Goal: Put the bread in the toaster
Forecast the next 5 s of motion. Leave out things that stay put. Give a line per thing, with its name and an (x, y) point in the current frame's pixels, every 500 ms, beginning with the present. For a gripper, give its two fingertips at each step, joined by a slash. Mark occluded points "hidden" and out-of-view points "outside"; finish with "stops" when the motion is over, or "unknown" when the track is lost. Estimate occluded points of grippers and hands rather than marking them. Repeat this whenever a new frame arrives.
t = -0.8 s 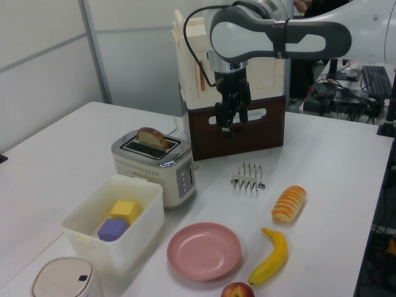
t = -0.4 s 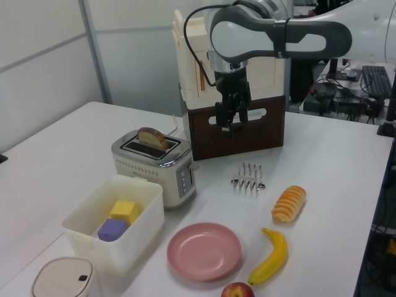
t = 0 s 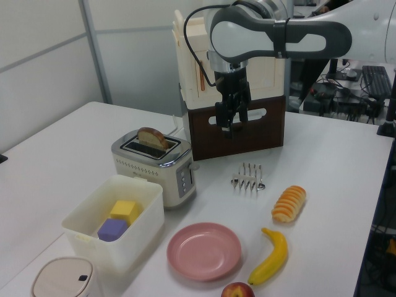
gripper: (244, 121)/(230, 137) (244, 122)/(230, 137) (242, 125)/(228, 141) (213, 121)/(198, 135) (197, 125)/(179, 138) (183, 125)/(164, 137) (182, 123)/(163, 134) (203, 127)/(186, 140) (231, 134)/(221, 150) (245, 151)/(238, 167) (246, 162)/(243, 170)

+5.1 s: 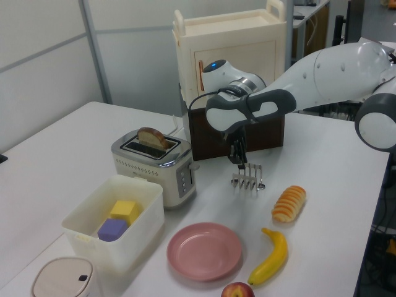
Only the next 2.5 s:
gripper: (244, 162)/(243, 168) (223, 132)/(220, 138) (185, 121)/(178, 127) (165, 140)/(156, 148) (169, 130)/(152, 145) (210, 115)/(193, 129)

